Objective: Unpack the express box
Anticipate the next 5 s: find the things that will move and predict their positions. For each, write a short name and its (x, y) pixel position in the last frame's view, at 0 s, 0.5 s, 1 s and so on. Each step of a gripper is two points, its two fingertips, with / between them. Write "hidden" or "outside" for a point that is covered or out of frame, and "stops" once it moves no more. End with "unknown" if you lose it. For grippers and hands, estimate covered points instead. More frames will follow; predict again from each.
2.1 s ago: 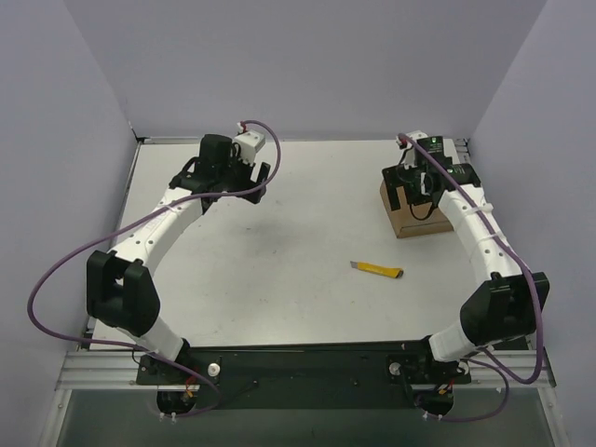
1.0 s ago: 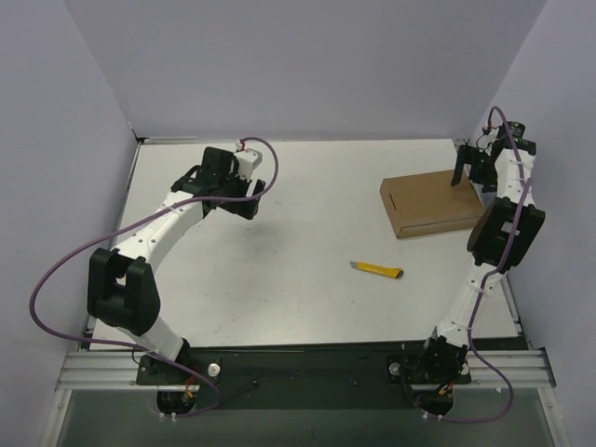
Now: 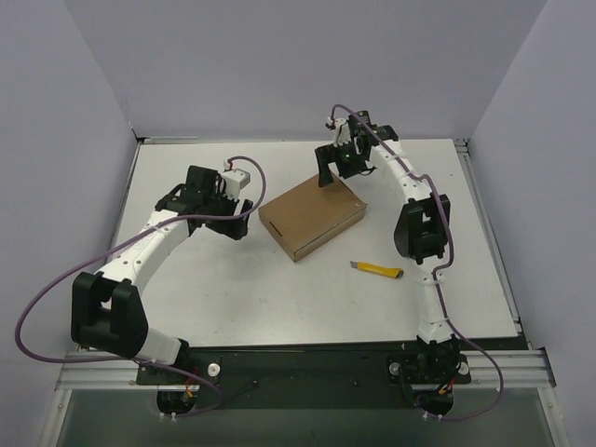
brown cardboard box: (313, 217) (304, 216) (304, 216) (303, 216) (300, 212) (297, 208) (297, 208) (292, 211) stops
yellow utility knife: (377, 270) (377, 270) (377, 270) (377, 270) (377, 270) (377, 270) (377, 270) (377, 270) (377, 270) (377, 270) (369, 257)
robot's left gripper: (223, 221)/(247, 232) (233, 201)/(256, 209) (241, 201)/(264, 206) (240, 215)/(262, 218) (244, 228)/(262, 235) (229, 181)/(250, 184) (235, 206)/(255, 211) (222, 230)/(241, 242) (235, 218)/(255, 233) (239, 217)/(257, 231) (245, 217)/(262, 233)
robot's right gripper: (321, 185)/(343, 178) (372, 195)/(384, 195) (356, 218)/(364, 217) (346, 221)/(354, 219) (336, 206)/(351, 201) (350, 200)/(355, 198) (341, 197)/(346, 194) (336, 200)/(347, 194) (376, 265)/(385, 248) (385, 279)/(388, 264) (380, 273)/(380, 271)

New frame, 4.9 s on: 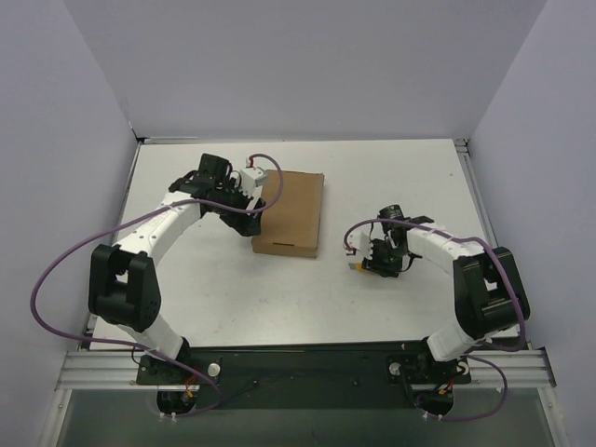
yellow utility knife: (377, 270) (343, 220) (323, 217) (319, 217) (307, 188) (303, 184) (302, 188) (302, 187) (304, 178) stops
robot's left gripper: (243, 218)/(260, 233) (260, 195)/(272, 223) (297, 194)/(296, 221) (310, 205)/(308, 213) (303, 189)/(303, 190) (298, 194)/(298, 195) (297, 194)/(297, 195) (298, 195)/(298, 196) (302, 186)/(302, 187) stops
robot's right gripper: (381, 276)/(381, 269) (347, 215)/(348, 211) (325, 224)/(326, 221) (316, 223)/(318, 220) (332, 206)/(342, 191) (317, 192)/(325, 177) (308, 188)/(310, 184) (308, 187)/(309, 185) (304, 187)/(308, 177) (299, 181)/(303, 174) (300, 183)/(302, 180)

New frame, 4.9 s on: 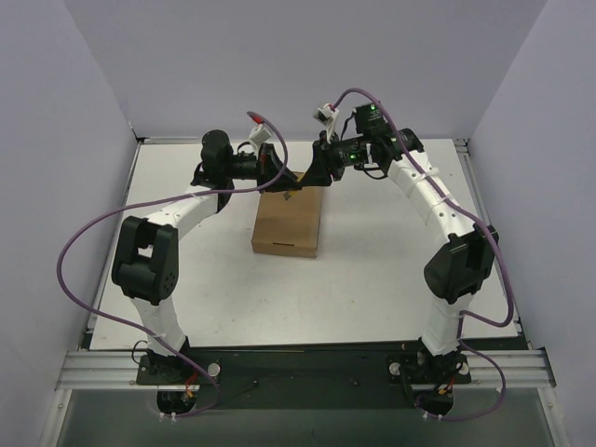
brown cardboard box: (289, 213) (289, 213) (289, 213) (289, 213) (291, 214) (309, 217) (309, 217) (309, 230) (305, 245) (300, 255) (300, 255)
yellow utility knife: (304, 176) (311, 173) (354, 155) hidden hidden (362, 172) (363, 183) (363, 188) (354, 182) (341, 176) (324, 187)
robot's left gripper: (303, 184)/(303, 185) (300, 176)/(301, 184) (257, 156)/(264, 159) (259, 163)/(267, 165) (252, 202)/(256, 203) (259, 226)/(266, 233) (280, 166)/(295, 175) (287, 182)/(297, 188) (259, 215)/(271, 220) (299, 207)/(299, 207) (298, 219)/(298, 219)
robot's right gripper: (300, 183)/(302, 179) (305, 178)/(306, 177) (350, 159)/(353, 158) (367, 164)/(370, 163) (363, 173)/(366, 172) (359, 177)/(362, 175) (357, 182)/(360, 181) (358, 193)/(361, 192) (354, 187)/(356, 185) (334, 179)/(337, 177) (316, 192)/(319, 190)

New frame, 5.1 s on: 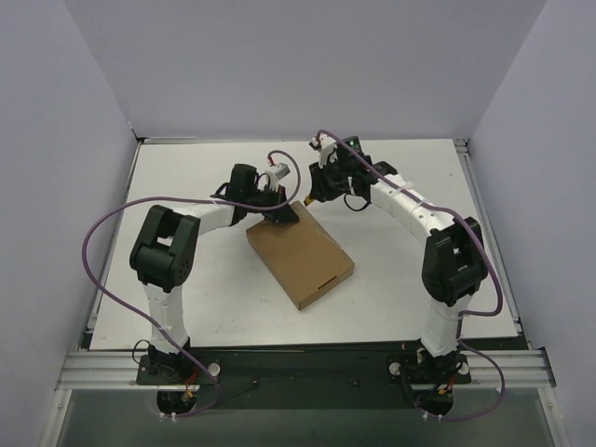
yellow utility knife: (319, 190) (322, 199) (333, 206) (337, 212) (339, 217) (339, 219) (340, 223) (342, 228) (347, 240) (345, 237) (342, 232)
robot's right gripper: (312, 196)/(314, 194) (314, 204)/(317, 202) (327, 210)/(329, 209) (333, 221)/(335, 219) (333, 224)/(336, 222) (332, 225)/(335, 224) (332, 230)/(335, 229) (335, 236)/(338, 235) (344, 251)/(346, 249) (342, 248)/(345, 246) (329, 231)/(332, 229)

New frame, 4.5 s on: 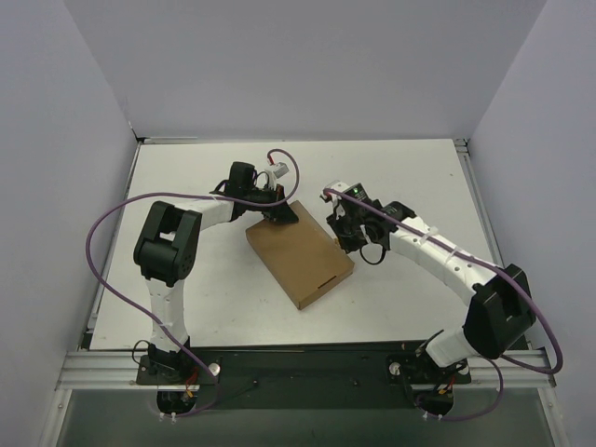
yellow utility knife: (345, 237) (342, 232) (339, 227) (336, 223) stops
robot's right gripper: (341, 247)/(344, 245) (328, 230)/(331, 228) (331, 229)/(334, 227) (326, 222)/(329, 221) stops

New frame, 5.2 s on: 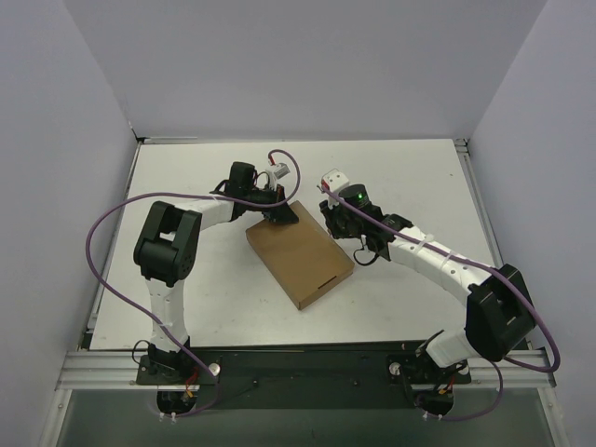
yellow utility knife: (334, 224) (336, 227) (330, 212) (321, 186) (315, 170) (315, 167) (317, 167) (316, 169) (316, 170) (317, 170) (344, 186)
robot's left gripper: (298, 221)/(298, 221) (298, 221)/(298, 221) (296, 218)/(299, 221) (298, 169)/(300, 185) (310, 170)/(311, 178) (313, 180)/(313, 181) (314, 181)/(314, 181) (316, 181)/(316, 182) (316, 181)/(316, 182) (316, 183)/(316, 184) (305, 176)/(308, 182)
robot's right gripper: (328, 224)/(330, 222) (331, 229)/(333, 227) (337, 205)/(339, 203) (324, 165)/(325, 163) (309, 174)/(310, 172) (309, 172)/(310, 170) (316, 187)/(324, 169) (311, 181)/(317, 166) (306, 180)/(309, 171) (307, 175)/(308, 174) (330, 183)/(332, 181)

